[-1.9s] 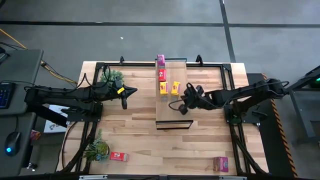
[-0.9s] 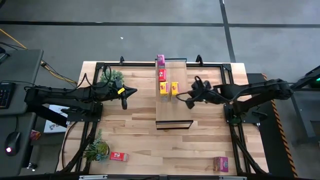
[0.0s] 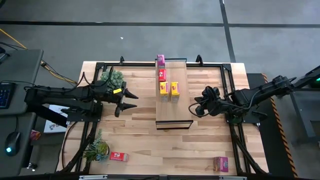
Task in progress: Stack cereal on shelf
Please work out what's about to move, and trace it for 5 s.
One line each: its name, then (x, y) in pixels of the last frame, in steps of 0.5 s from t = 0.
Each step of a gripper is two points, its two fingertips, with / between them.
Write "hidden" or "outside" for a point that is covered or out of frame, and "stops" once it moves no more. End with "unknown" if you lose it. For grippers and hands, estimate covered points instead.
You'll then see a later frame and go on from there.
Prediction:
red cereal box: (119, 156) (119, 156) (119, 156) (119, 156) (119, 156) (119, 156) (131, 113) (158, 76) (175, 59) (173, 64) (174, 70)
robot's left gripper: (138, 98)/(137, 106) (136, 115)/(130, 126) (126, 143)/(121, 155) (122, 151)/(117, 164) (119, 146)/(116, 158) (119, 149)/(117, 155) (125, 114)/(125, 119) (157, 57)/(159, 62) (172, 59)/(174, 63) (164, 65)/(167, 68) (171, 68)/(173, 71)

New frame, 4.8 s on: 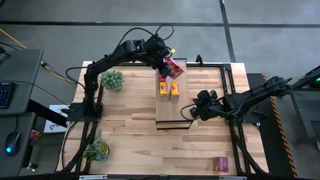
red cereal box: (174, 69) (175, 72) (175, 76) (174, 79) (174, 79) (174, 79) (174, 79) (174, 78) (173, 77) stops
robot's left gripper: (167, 66)/(170, 69) (171, 69)/(173, 72) (171, 72)/(173, 77) (172, 71)/(175, 77) (166, 54)/(169, 61) (153, 64)/(153, 64) (143, 82)/(143, 82) (143, 85)/(143, 85) stops
robot's right gripper: (193, 100)/(193, 100) (193, 100)/(193, 100) (193, 99)/(193, 99) (193, 99)/(193, 99) (191, 94)/(191, 94) (186, 94)/(186, 94) (183, 89)/(183, 89) (179, 85)/(179, 85) (178, 76)/(178, 76) (177, 70)/(177, 70) (178, 65)/(178, 65)

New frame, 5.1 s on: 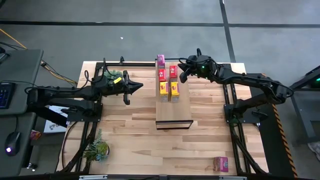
robot's right gripper: (178, 65)/(178, 65) (192, 68)/(192, 68) (192, 89)/(193, 87) (209, 117)/(215, 115) (221, 157)/(229, 156) (221, 162)/(229, 161) (215, 163)/(222, 160) (210, 162)/(218, 159) (216, 164)/(225, 161) (221, 170)/(231, 166) (220, 168)/(231, 165)

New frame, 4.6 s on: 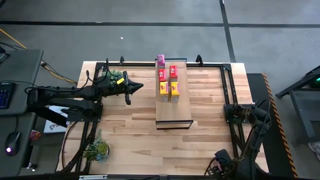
purple cereal box: (221, 164) hidden hidden hidden hidden hidden hidden (181, 148) (184, 107) (187, 63) (182, 58)
robot's right gripper: (220, 171)/(230, 167) (218, 167)/(229, 165) (219, 166)/(230, 164) (217, 165)/(227, 163) (217, 165)/(227, 163) (217, 164)/(228, 162) (220, 164)/(227, 162) (195, 167)/(199, 161) (180, 104)/(186, 97) (186, 55)/(193, 52) (173, 46)/(179, 43)

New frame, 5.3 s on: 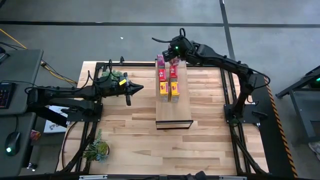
purple cereal box: (174, 57) (173, 60) (173, 61) (172, 61) stops
robot's right gripper: (170, 49)/(176, 47) (169, 53)/(175, 52) (170, 56)/(175, 55) (169, 57)/(175, 55) (169, 57)/(175, 55) (170, 57)/(176, 55) (168, 58)/(174, 56) (169, 57)/(175, 55) (170, 57)/(176, 54) (168, 58)/(174, 56) (168, 58)/(175, 56)

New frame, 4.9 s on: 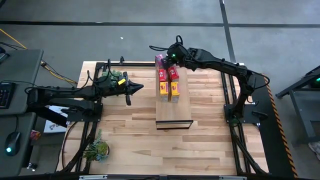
robot's left gripper: (144, 86)/(144, 86) (144, 86)/(144, 86) (142, 79)/(142, 79) (148, 66)/(148, 66) (155, 68)/(155, 68) (158, 64)/(158, 64) (152, 82)/(152, 82) (130, 101)/(130, 101) stops
robot's right gripper: (168, 58)/(175, 56) (168, 55)/(178, 50) (180, 60)/(190, 54) (199, 63)/(202, 61) (195, 76)/(195, 76) (196, 77)/(196, 77) (197, 79)/(197, 79) (196, 81)/(196, 81) (195, 94)/(195, 94) (199, 99)/(199, 99) (199, 102)/(199, 102)

